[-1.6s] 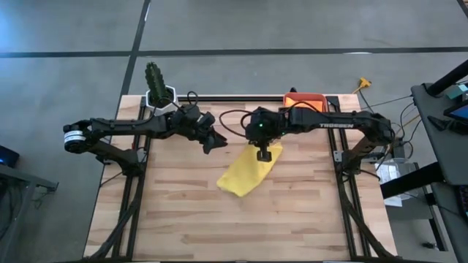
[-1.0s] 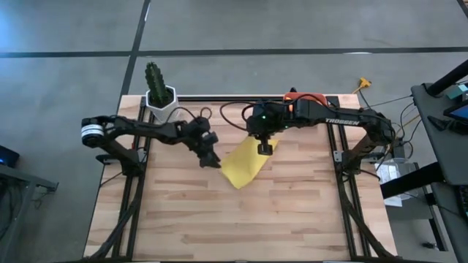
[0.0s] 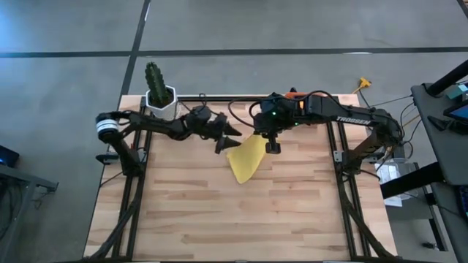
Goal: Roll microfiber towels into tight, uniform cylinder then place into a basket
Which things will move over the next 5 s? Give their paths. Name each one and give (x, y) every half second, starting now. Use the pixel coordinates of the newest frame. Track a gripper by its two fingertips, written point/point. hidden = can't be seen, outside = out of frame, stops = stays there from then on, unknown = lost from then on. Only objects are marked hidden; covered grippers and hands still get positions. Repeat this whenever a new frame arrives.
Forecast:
yellow microfiber towel: (248, 156) (250, 154) (252, 153) (254, 152) (256, 152) (258, 151) (259, 150) stops
robot's left gripper: (241, 135)/(241, 143) (244, 143)/(243, 150) (236, 152)/(235, 157) (238, 147)/(237, 153) (245, 133)/(244, 142) (256, 132)/(253, 141) (255, 141)/(251, 148) (251, 146)/(249, 150) (248, 151)/(247, 152) (243, 155)/(242, 156) (244, 154)/(243, 155)
robot's right gripper: (254, 134)/(254, 134) (257, 130)/(257, 130) (258, 128)/(258, 128) (261, 125)/(261, 125) (263, 127)/(263, 127) (265, 128)/(265, 128) (265, 124)/(265, 124) (264, 124)/(264, 124) (266, 119)/(266, 119) (267, 118)/(267, 118) (271, 120)/(271, 120)

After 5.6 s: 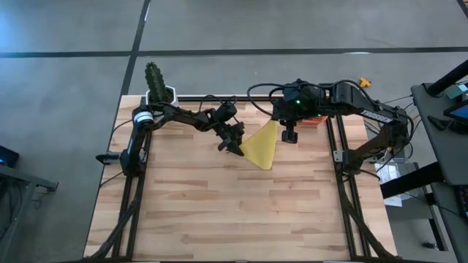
yellow microfiber towel: (261, 147) (263, 147) (264, 147) (264, 144) (256, 128) (241, 102) (230, 118) (204, 139) (204, 129) (205, 122) (203, 127)
robot's left gripper: (245, 153)/(243, 155) (245, 151)/(243, 153) (245, 150)/(243, 152) (244, 147)/(244, 147) (225, 135)/(225, 135) (200, 96)/(200, 96) (193, 112)/(193, 112) (194, 104)/(194, 104) (199, 96)/(199, 96) (194, 93)/(194, 93) (191, 97)/(191, 97)
robot's right gripper: (272, 120)/(272, 120) (276, 120)/(276, 120) (276, 120)/(276, 120) (280, 120)/(280, 120) (280, 108)/(280, 108) (272, 84)/(272, 84) (270, 110)/(270, 110) (273, 86)/(273, 86) (238, 102)/(238, 99) (205, 107)/(208, 95) (201, 126)/(201, 116)

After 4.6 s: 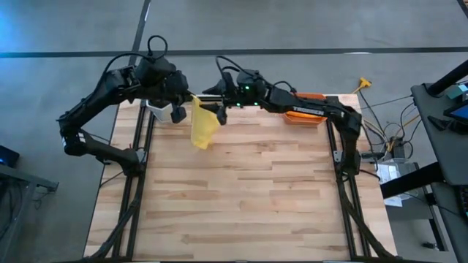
yellow microfiber towel: (205, 123) (203, 128) (197, 125) (196, 122) (195, 123) (196, 122) (199, 120) (209, 115) (231, 102) (245, 119) (237, 115)
robot's left gripper: (194, 96)/(194, 96) (190, 98)/(190, 98) (185, 96)/(185, 96) (184, 91)/(184, 91) (182, 93)/(182, 93) (183, 93)/(183, 93) (183, 91)/(183, 91) (185, 86)/(185, 86) (196, 96)/(196, 96) (202, 108)/(202, 108) (200, 106)/(200, 106)
robot's right gripper: (201, 105)/(204, 93) (203, 131)/(203, 121) (205, 135)/(205, 127) (209, 135)/(209, 130) (209, 132)/(209, 132) (211, 136)/(211, 134) (215, 135)/(215, 135) (237, 103)/(237, 102) (272, 93)/(272, 93) (280, 96)/(280, 96) (275, 99)/(275, 99)

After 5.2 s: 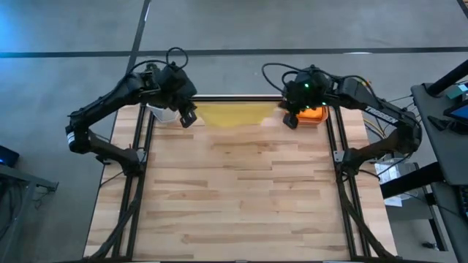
yellow microfiber towel: (234, 114) (269, 144) (270, 151) (270, 151) (268, 152) (267, 153) (254, 154) (242, 134) (234, 124) (234, 153) (236, 176)
robot's left gripper: (195, 106)/(195, 106) (195, 158)/(195, 158) (227, 164)/(227, 165) (242, 162)/(239, 172) (244, 161)/(241, 169) (238, 165)/(237, 168) (217, 166)/(217, 166) (210, 124)/(210, 124) (199, 101)/(199, 101) (205, 170)/(205, 170) (204, 181)/(204, 181)
robot's right gripper: (278, 104)/(278, 104) (285, 157)/(285, 157) (288, 176)/(288, 176) (287, 176)/(287, 176) (284, 177)/(284, 177) (285, 177)/(285, 177) (282, 173)/(282, 173) (273, 131)/(273, 131) (269, 113)/(269, 113) (270, 171)/(270, 171) (269, 176)/(269, 176)

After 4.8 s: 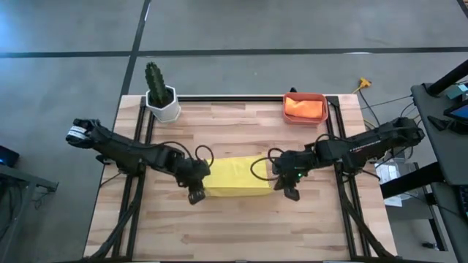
robot's left gripper: (204, 189)/(204, 189) (202, 169)/(202, 169) (202, 173)/(202, 173) (201, 181)/(201, 181) (202, 194)/(202, 194) (201, 185)/(201, 185) (203, 176)/(203, 176) (203, 169)/(203, 169) (205, 166)/(205, 166) (204, 161)/(204, 164) (203, 156)/(205, 161)
robot's right gripper: (274, 189)/(274, 189) (266, 161)/(266, 161) (264, 166)/(264, 166) (272, 170)/(272, 170) (273, 185)/(273, 185) (270, 176)/(270, 176) (268, 164)/(268, 164) (266, 164)/(266, 164) (267, 163)/(267, 163) (266, 164)/(267, 160) (263, 167)/(265, 162)

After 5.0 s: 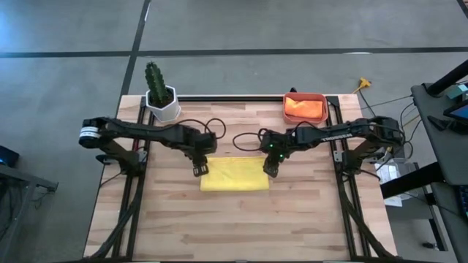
yellow microfiber towel: (235, 174) (235, 174) (234, 174) (234, 174) (232, 169) (235, 162) stops
robot's left gripper: (203, 156)/(205, 161) (216, 170)/(216, 174) (211, 173)/(212, 177) (202, 172)/(204, 176) (204, 187)/(206, 190) (210, 169)/(211, 173) (210, 165)/(210, 169) (204, 170)/(204, 174) (198, 177)/(198, 181) stops
robot's right gripper: (263, 167)/(265, 162) (256, 172)/(257, 169) (255, 181)/(256, 177) (254, 181)/(257, 180) (254, 162)/(255, 159) (251, 148)/(253, 145) (234, 173)/(235, 169) (225, 188)/(224, 176) (227, 198)/(223, 188) (227, 196)/(224, 187) (226, 193)/(226, 192)

